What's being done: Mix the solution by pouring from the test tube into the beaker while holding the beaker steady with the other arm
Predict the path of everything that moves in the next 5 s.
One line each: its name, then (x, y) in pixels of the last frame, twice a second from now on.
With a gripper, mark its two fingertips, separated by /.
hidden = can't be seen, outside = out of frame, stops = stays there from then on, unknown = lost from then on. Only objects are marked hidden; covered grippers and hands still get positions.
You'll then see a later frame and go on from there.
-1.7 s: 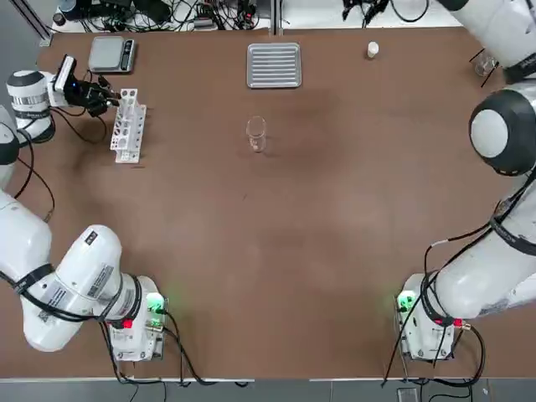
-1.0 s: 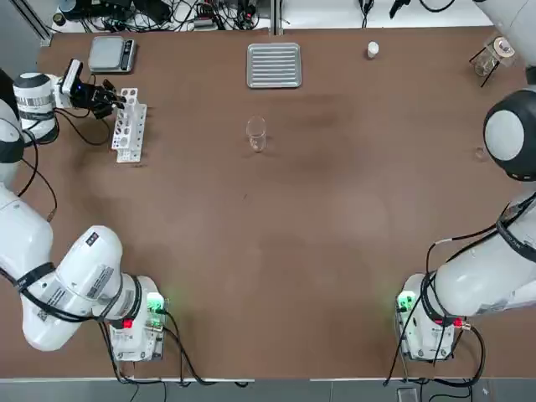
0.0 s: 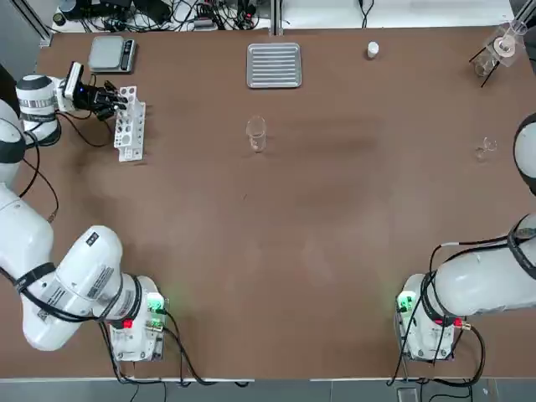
left gripper: (127, 100)/(126, 108) (128, 102)/(127, 110) (129, 103)/(128, 111) (130, 104)/(128, 111) (130, 104)/(128, 111) (129, 102)/(127, 112) (129, 100)/(126, 112) (126, 95)/(122, 113) (121, 92)/(116, 111) (106, 91)/(102, 111) (87, 72)/(80, 99)
right gripper: outside (457, 2)/(491, 5) (453, 8)/(487, 11) (451, 11)/(484, 14) (452, 10)/(485, 13) (453, 10)/(485, 12) (454, 9)/(487, 11) (456, 9)/(488, 11) stops

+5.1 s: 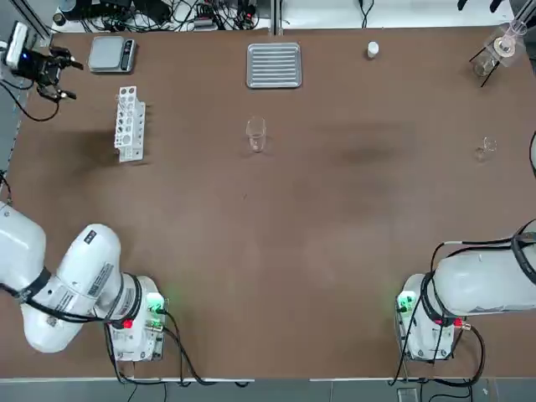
left gripper: (83, 68)/(75, 97) (71, 51)/(62, 78) (78, 24)/(70, 50) (86, 28)/(65, 18) outside outside outside outside outside outside outside

